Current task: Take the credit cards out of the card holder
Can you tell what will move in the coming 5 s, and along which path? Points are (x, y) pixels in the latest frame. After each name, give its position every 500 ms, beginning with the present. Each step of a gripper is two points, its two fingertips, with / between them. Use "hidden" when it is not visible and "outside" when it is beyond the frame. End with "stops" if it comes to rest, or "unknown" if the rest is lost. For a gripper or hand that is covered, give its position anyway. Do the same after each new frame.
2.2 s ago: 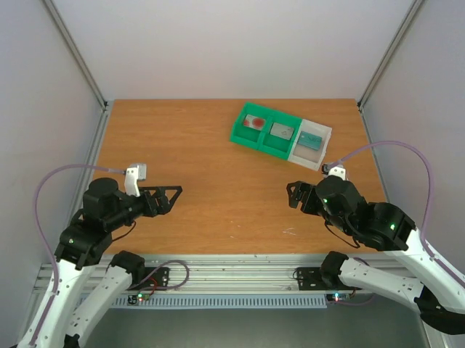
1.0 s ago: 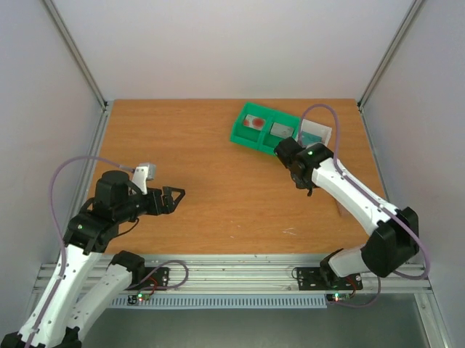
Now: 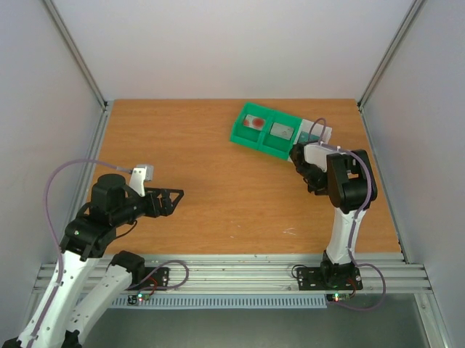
pink card holder: hidden hidden hidden hidden (275, 209) (267, 213) (267, 213) (266, 216) (257, 222) (251, 226) (252, 226)
robot's left gripper: (160, 190)/(183, 192) (160, 190)/(182, 192) (159, 190)/(181, 191) (157, 189)/(180, 191) (157, 189)/(180, 191) (157, 189)/(181, 190) (173, 194)/(191, 191) (179, 202)/(197, 197) (179, 206)/(198, 200) (176, 205)/(195, 199) (172, 205)/(191, 199)
robot's right gripper: (331, 194)/(340, 191) (332, 192)/(340, 189) (334, 192)/(335, 191) (312, 182)/(313, 181) (263, 199)/(264, 199) (253, 205)/(266, 203) (259, 203)/(281, 202) (256, 210)/(275, 209) (245, 221)/(262, 222) (244, 221)/(252, 221) (250, 222)/(257, 220)

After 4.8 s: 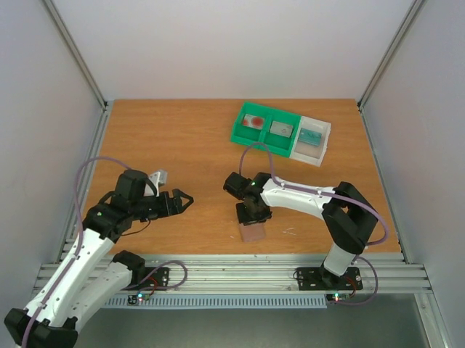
pink card holder: (251, 226) (252, 226) (251, 227) (246, 228) (228, 232) (218, 231) (218, 230) (223, 231) stops
robot's left gripper: (173, 205)/(192, 200) (172, 205)/(192, 199) (172, 205)/(192, 199) (173, 208)/(193, 201) (180, 220)/(197, 212) (185, 222)/(201, 213) (189, 223)/(204, 214) (191, 225)/(204, 217) (197, 223)/(207, 216) (210, 222)/(220, 215) (223, 222)/(231, 217)
robot's right gripper: (247, 221)/(255, 220) (249, 223)/(257, 221) (253, 221)/(254, 221) (248, 223)/(249, 223) (231, 224)/(231, 224) (225, 216)/(226, 216) (232, 215)/(232, 215) (249, 223)/(250, 223) (256, 227)/(257, 227) stops

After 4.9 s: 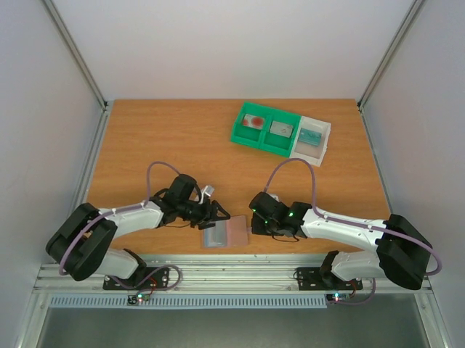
robot's left gripper: (221, 223)/(230, 217) (231, 223)/(238, 218) (236, 223)/(244, 218) (236, 215)/(244, 210) (207, 214)/(217, 209) (201, 224)/(210, 220) (198, 228)/(206, 224) (198, 229)/(206, 225) (200, 230)/(207, 226) stops
robot's right gripper: (256, 225)/(258, 225) (254, 222)/(261, 223) (242, 230)/(248, 230) (240, 233)/(244, 233) (246, 236)/(249, 236) (248, 234)/(252, 234) (206, 226)/(210, 225) (224, 233)/(229, 232) (224, 234)/(232, 233) (223, 231)/(229, 231) (222, 232)/(226, 232)

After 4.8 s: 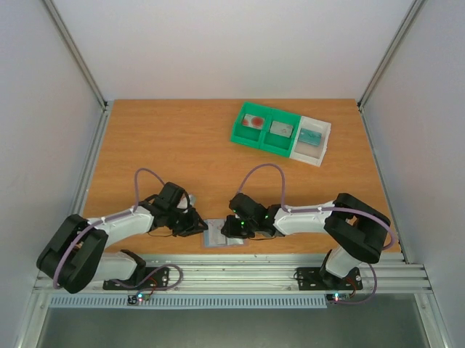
white patterned credit card: (217, 232) (219, 232) (219, 232) (220, 232) (222, 232) (223, 231) (226, 230) (228, 227) (226, 221) (223, 217) (220, 218)
robot's left gripper: (203, 230)/(208, 227) (203, 229)/(208, 227) (203, 229)/(208, 226) (203, 229)/(208, 226) (203, 228)/(208, 226) (203, 228)/(208, 226) (203, 228)/(208, 226) (200, 226)/(209, 221) (208, 212)/(216, 206) (214, 210)/(217, 205) (217, 207)/(217, 207)
robot's right gripper: (222, 232)/(226, 232) (226, 232)/(227, 232) (224, 231)/(227, 231) (227, 230)/(228, 231) (226, 230)/(230, 231) (226, 229)/(227, 229) (232, 227)/(232, 227) (233, 225)/(233, 225) (232, 219)/(233, 219) (228, 214)/(229, 214) (230, 217)/(234, 218)

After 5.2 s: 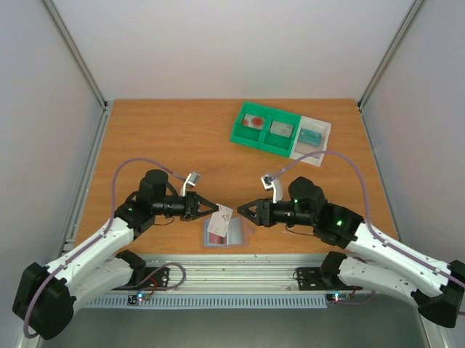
white patterned credit card: (220, 220) (217, 236) (215, 241) (214, 242) (219, 235) (238, 201) (265, 167) (280, 140) (281, 128) stops
robot's left gripper: (218, 208)/(218, 208) (216, 225)/(216, 225) (216, 229)/(216, 229) (216, 230)/(216, 230) (207, 212)/(216, 220) (187, 204)/(208, 209) (181, 213)/(205, 214) (182, 213)/(206, 213) (184, 211)/(208, 210) stops
robot's right gripper: (238, 210)/(244, 208) (240, 223)/(245, 220) (231, 234)/(234, 231) (229, 236)/(229, 236) (231, 232)/(231, 232) (245, 201)/(246, 201) (273, 168)/(274, 168) (286, 139)/(287, 139) (284, 128)/(284, 128) (284, 118)/(285, 118) (282, 120)/(283, 120)

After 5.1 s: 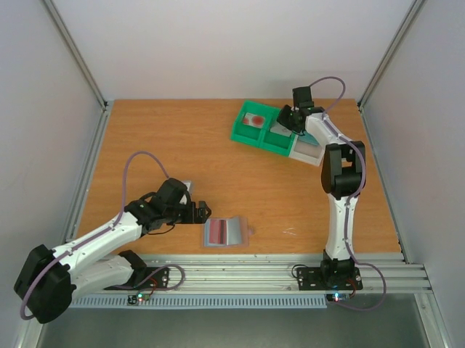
robot's left gripper: (187, 213)/(211, 212) (187, 213)/(211, 212) (188, 213)/(212, 213) (194, 217)/(215, 215) (194, 215)/(213, 212) (194, 223)/(213, 219) (193, 226)/(212, 221) (193, 225)/(211, 220) (193, 225)/(211, 220) (196, 226)/(213, 219) (203, 225)/(211, 221)
robot's right gripper: (283, 120)/(284, 121) (286, 117)/(290, 119) (285, 121)/(290, 124) (277, 127)/(283, 131) (266, 170)/(273, 173) (241, 207)/(248, 208) (223, 221)/(230, 221) (222, 224)/(228, 224) (224, 226)/(229, 226) stops

